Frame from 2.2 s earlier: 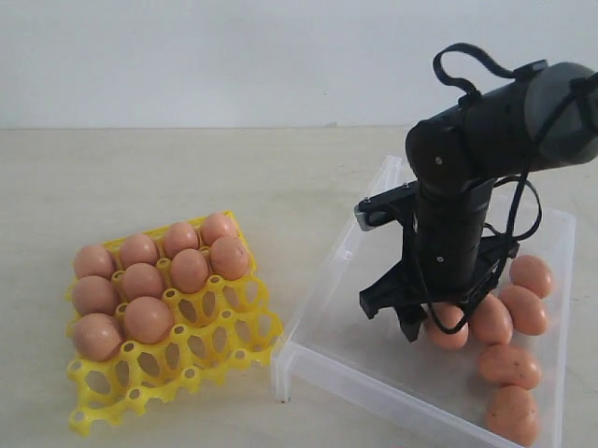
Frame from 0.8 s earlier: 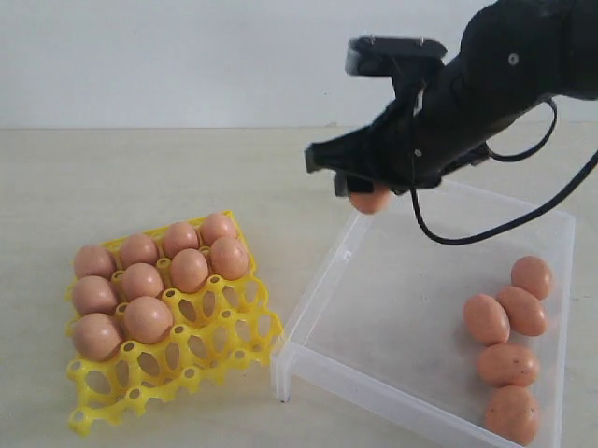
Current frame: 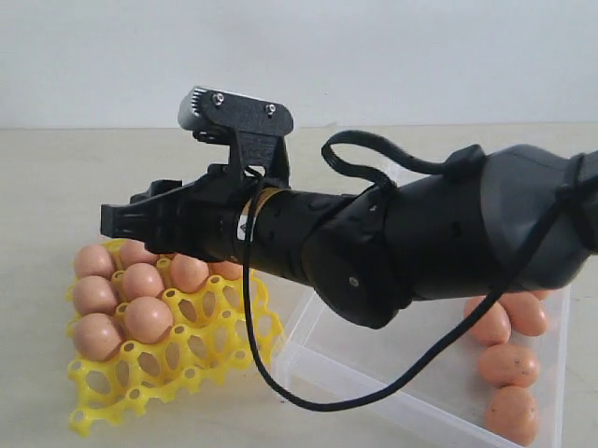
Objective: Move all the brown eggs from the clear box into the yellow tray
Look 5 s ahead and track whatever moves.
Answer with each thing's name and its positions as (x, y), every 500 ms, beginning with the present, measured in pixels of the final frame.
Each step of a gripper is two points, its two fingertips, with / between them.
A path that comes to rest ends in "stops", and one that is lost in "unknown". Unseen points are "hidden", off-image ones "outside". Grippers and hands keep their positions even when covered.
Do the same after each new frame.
brown egg: (149, 217) (120, 209) (86, 261) (110, 158) (190, 255) (192, 293) (192, 298) (192, 301) hidden (193, 301) (193, 302)
robot's right gripper: (134, 208)/(179, 207) (82, 225)/(126, 200) (51, 288)/(93, 247) (104, 132)/(150, 142) (143, 259)/(177, 245) (159, 300)/(190, 282) (168, 305)/(199, 286) (164, 309)/(204, 285) (152, 280)/(195, 258) (175, 343)/(176, 342) (193, 344)/(194, 343)

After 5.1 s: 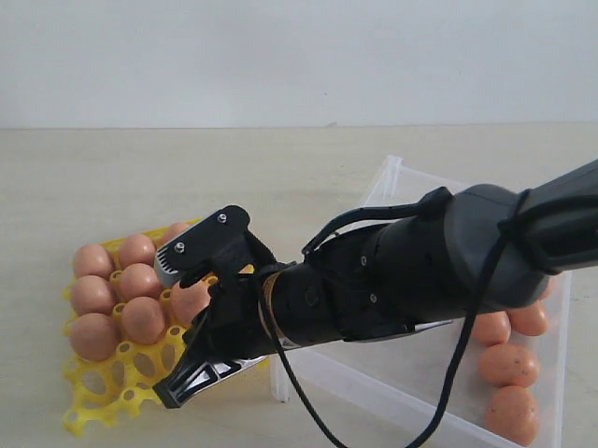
brown egg: (487, 319) (487, 319) (487, 319) (487, 319) (487, 319) (487, 319) (483, 317) (476, 313) (425, 258) (331, 144) (276, 60)
robot's right gripper: (191, 341)/(191, 340) (193, 337)/(193, 337) (189, 331)/(189, 331) (168, 188)/(168, 188) (488, 211)/(488, 210) (453, 280)/(502, 262) (447, 314)/(494, 297) (460, 341)/(494, 330) (396, 251)/(431, 252) (303, 132)/(343, 135) (204, 21)/(242, 42)

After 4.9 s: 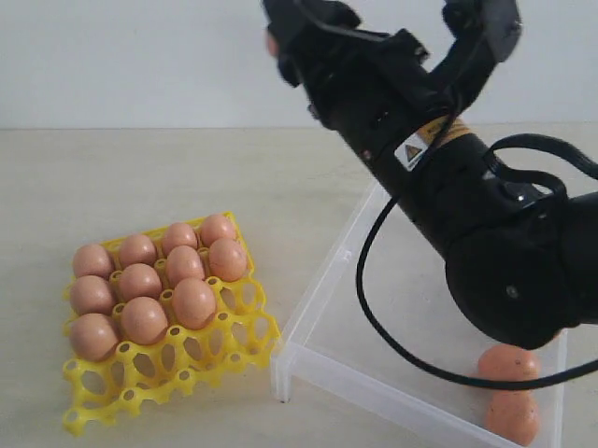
brown egg: (290, 39) (219, 142) (211, 242) (229, 283) (236, 286) stops
robot's right gripper: outside/(302, 24) (150, 102)/(180, 109) (185, 279)/(212, 264) (213, 297)/(240, 281) (210, 298)/(241, 280) (202, 289)/(242, 268) (192, 238)/(235, 218) (352, 122)/(407, 101) (509, 206)/(564, 172) (475, 261)/(520, 231) (477, 280)/(521, 250)

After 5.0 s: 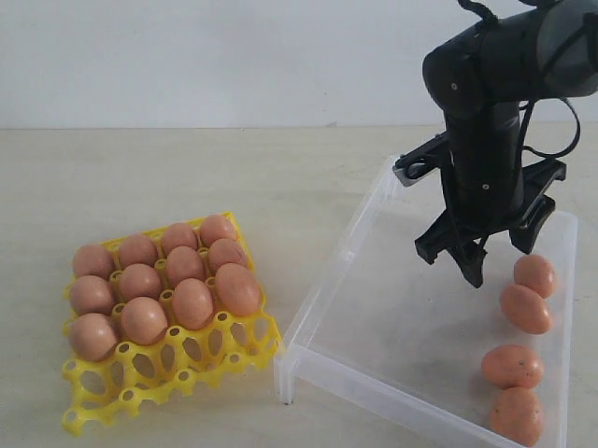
brown egg: (525, 309) (525, 309) (528, 310) (517, 300) (460, 253) (403, 206) (221, 166) (7, 134) (6, 124) (4, 114) hidden
brown egg: (534, 276) (534, 276) (537, 276) (537, 268) (526, 257) (515, 245) (518, 243) (530, 247) (537, 250) (544, 253) (546, 255)
robot's right gripper: (477, 280)/(521, 250) (493, 312)/(540, 286) (497, 312)/(541, 283) (496, 315)/(543, 290) (514, 333)/(548, 313) (440, 253)/(476, 243) (170, 128)/(213, 118) outside/(17, 173) (48, 303)/(71, 250) outside (30, 17)/(68, 39)

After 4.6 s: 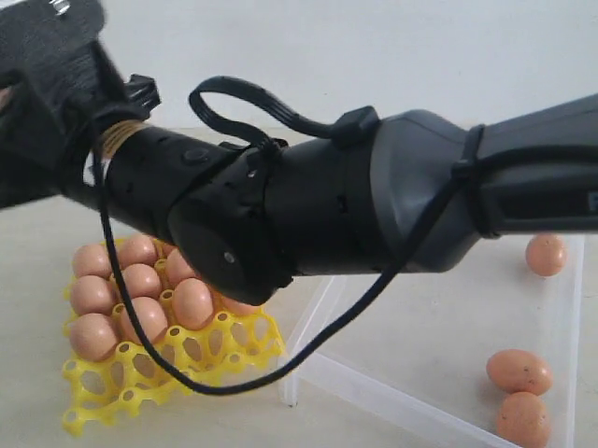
brown egg: (4, 112) hidden hidden (26, 341) (73, 366) (85, 373) (88, 375) hidden hidden hidden hidden
robot's right gripper: outside outside/(28, 92) outside (21, 348)/(61, 310) (59, 409)/(90, 363) (67, 420)/(99, 376) (61, 411)/(96, 368) (57, 422)/(102, 355) (35, 387)/(83, 315) (42, 356)/(43, 355) (93, 384)/(94, 383)

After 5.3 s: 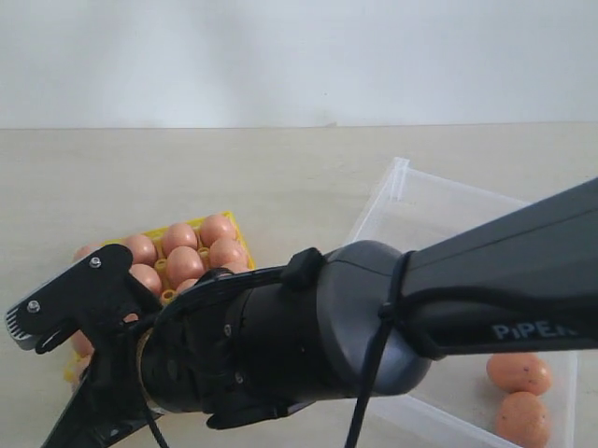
robot's right gripper: (96, 388)/(96, 387) (107, 395)/(107, 395) (80, 406)/(80, 406) (100, 436)/(100, 436) (86, 438)/(86, 438) (90, 427)/(90, 427) (72, 366)/(72, 366) (395, 224)/(395, 224) (475, 336)/(493, 323) (501, 359)/(524, 320) (497, 381)/(519, 343)

